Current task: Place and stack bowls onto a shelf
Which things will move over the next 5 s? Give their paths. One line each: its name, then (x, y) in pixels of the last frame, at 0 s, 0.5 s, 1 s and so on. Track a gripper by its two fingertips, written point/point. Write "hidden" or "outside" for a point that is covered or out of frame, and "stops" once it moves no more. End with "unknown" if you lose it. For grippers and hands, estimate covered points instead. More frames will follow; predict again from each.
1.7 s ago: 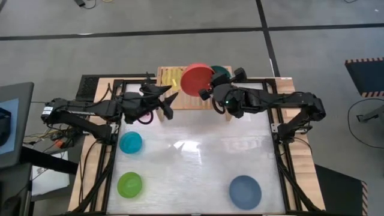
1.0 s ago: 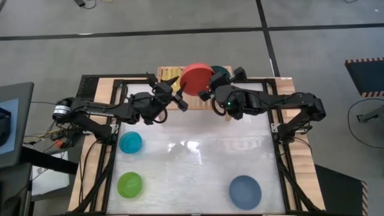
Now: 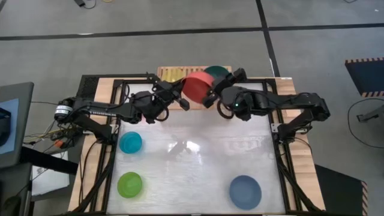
red bowl: (199, 87) (197, 78) (201, 78) (210, 80) (214, 79) stops
robot's left gripper: (184, 77)/(184, 77) (187, 70)/(187, 70) (190, 70)/(190, 70) (201, 71)/(201, 71) (207, 62)/(207, 62) (206, 68)/(206, 69) (204, 62)/(209, 66) (197, 64)/(201, 69) (185, 83)/(188, 88) (169, 93)/(172, 98) (169, 94)/(172, 99)
robot's right gripper: (208, 78)/(218, 70) (219, 76)/(228, 67) (231, 87)/(237, 79) (242, 82)/(249, 75) (248, 89)/(255, 84) (249, 91)/(256, 86) (233, 81)/(241, 76) (233, 101)/(238, 95) (235, 142)/(239, 136) (245, 173)/(247, 164) (243, 181)/(245, 175)

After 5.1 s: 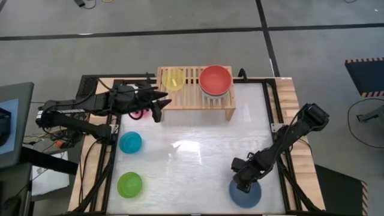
large blue bowl: (245, 191) (227, 165) (220, 110) (216, 77) stops
robot's left gripper: (168, 94)/(171, 99) (165, 94)/(168, 100) (165, 96)/(168, 101) (160, 102)/(163, 107) (159, 104)/(163, 108) (155, 104)/(159, 108) (145, 108)/(149, 112) (142, 118)/(144, 122) (138, 111)/(141, 114) (127, 103)/(132, 103) (126, 106)/(133, 105)
robot's right gripper: (243, 180)/(244, 176) (232, 155)/(232, 155) (221, 99)/(221, 99) (226, 70)/(226, 70) (224, 69)/(229, 67) (229, 69)/(237, 66) (232, 70)/(240, 66) (242, 76)/(250, 72) (240, 82)/(248, 77) (244, 86)/(252, 81) (246, 88)/(254, 82)

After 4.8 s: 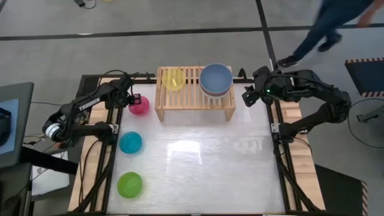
small pink bowl: (139, 106) (139, 104) (140, 101) (143, 83) (153, 61) (171, 69) (173, 77) (171, 77) (171, 78) (172, 79) (173, 81)
robot's left gripper: (127, 105)/(132, 104) (127, 107)/(134, 105) (133, 107)/(133, 107) (131, 85)/(131, 85) (146, 58)/(146, 58) (167, 67)/(167, 67) (165, 72)/(166, 72) (160, 67)/(166, 69) (160, 65)/(165, 67) (162, 60)/(168, 62) (161, 67)/(166, 69)
robot's right gripper: (246, 87)/(253, 82) (246, 88)/(254, 82) (246, 88)/(254, 83) (245, 90)/(253, 84) (244, 90)/(252, 85) (244, 92)/(251, 87) (243, 93)/(250, 88) (241, 93)/(249, 88) (238, 95)/(245, 89) stops

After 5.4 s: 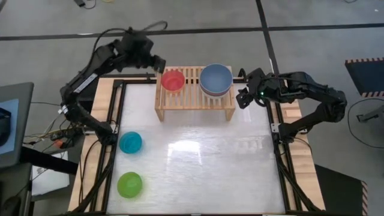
small turquoise bowl: (130, 143) (130, 143) (130, 143) (131, 143) (133, 141) (142, 115) (155, 93) (167, 83) (172, 80) stops
robot's left gripper: (157, 57)/(162, 59) (148, 102)/(154, 105) (143, 135)/(149, 137) (138, 145)/(143, 148) (140, 149)/(141, 150) (147, 129)/(147, 129) (155, 87)/(155, 87) (167, 85)/(167, 85) (170, 83)/(169, 88) (166, 75)/(166, 84) (176, 85)/(176, 92)
robot's right gripper: (238, 91)/(246, 86) (237, 85)/(245, 80) (236, 85)/(243, 80) (236, 86)/(243, 81) (236, 86)/(243, 81) (236, 86)/(243, 81) (234, 90)/(242, 85) (233, 98)/(240, 93) (233, 97)/(241, 92) (234, 90)/(242, 86) (233, 98)/(240, 92)

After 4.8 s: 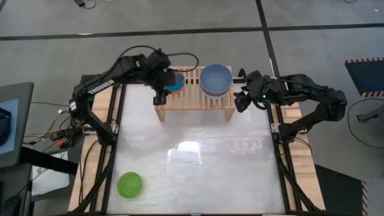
small lime green bowl: (130, 185) (130, 185) (130, 185) (130, 185) (130, 185) (130, 185) (130, 185) (130, 185) (130, 185) (131, 184) (144, 152)
robot's left gripper: (171, 84)/(171, 91) (176, 88)/(176, 94) (178, 82)/(179, 89) (173, 91)/(174, 98) (178, 79)/(179, 86) (163, 117)/(164, 122) (145, 131)/(147, 136) (142, 147)/(143, 151) (135, 168)/(135, 172) (133, 171)/(133, 174) (146, 167)/(146, 167)
robot's right gripper: (234, 94)/(241, 89) (234, 98)/(241, 93) (234, 97)/(241, 92) (235, 94)/(242, 89) (235, 93)/(243, 88) (235, 99)/(242, 93) (225, 98)/(231, 93) (223, 102)/(230, 97) stops

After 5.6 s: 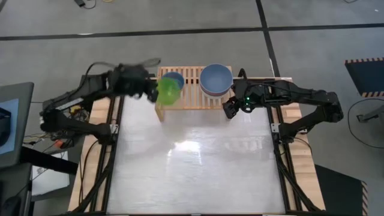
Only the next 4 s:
small lime green bowl: (167, 91) (170, 81) stops
robot's left gripper: (158, 85)/(158, 85) (163, 71)/(163, 71) (163, 73)/(165, 74) (158, 64)/(161, 68) (157, 102)/(157, 104) (158, 116)/(158, 116) (155, 123)/(155, 123) (155, 126)/(155, 126) (152, 125)/(152, 125)
robot's right gripper: (222, 104)/(229, 99) (224, 115)/(230, 110) (224, 115)/(230, 109) (220, 99)/(225, 93) (240, 96)/(240, 95) (253, 93)/(253, 93) (246, 107)/(246, 107) (247, 110)/(247, 110) (257, 112)/(257, 112)

